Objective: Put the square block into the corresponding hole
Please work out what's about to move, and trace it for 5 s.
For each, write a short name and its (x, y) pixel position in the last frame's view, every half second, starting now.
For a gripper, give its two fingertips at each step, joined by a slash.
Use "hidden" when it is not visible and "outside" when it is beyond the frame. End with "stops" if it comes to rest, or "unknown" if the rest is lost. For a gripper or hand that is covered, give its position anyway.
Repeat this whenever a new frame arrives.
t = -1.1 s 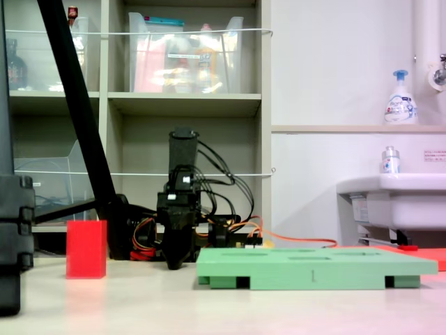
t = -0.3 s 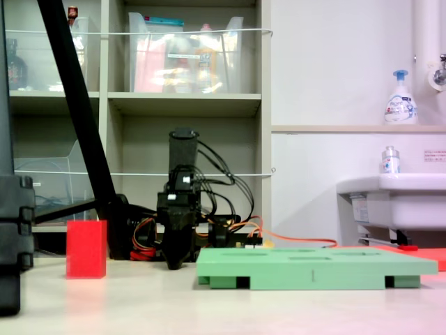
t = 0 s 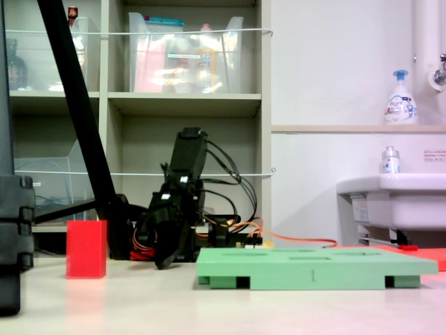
red square block: (86, 249) (86, 249) (86, 249) (86, 249) (87, 249) (88, 249) (91, 247) (108, 227) (210, 195) (265, 203) (287, 221)
black robot gripper: (159, 267)/(163, 267) (116, 230)/(152, 243) (108, 189)/(151, 201) (59, 189)/(136, 217) (37, 225)/(122, 250) (57, 245)/(111, 252) (69, 240)/(116, 245) (89, 221)/(134, 226) (189, 195)/(234, 194) (242, 204)/(288, 201) (264, 222)/(309, 218)

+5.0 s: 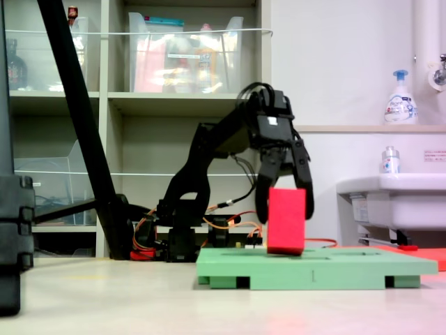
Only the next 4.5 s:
red square block: (286, 221) (302, 222) (311, 237) (312, 238) (311, 245) (309, 253) stops
black robot gripper: (263, 222)/(308, 218) (277, 224)/(323, 218) (286, 240)/(332, 233) (281, 244)/(334, 239) (262, 244)/(336, 248) (254, 180)/(312, 189) (214, 83)/(222, 85) (137, 102)/(145, 106) (154, 194)/(160, 196) (168, 268)/(172, 268)

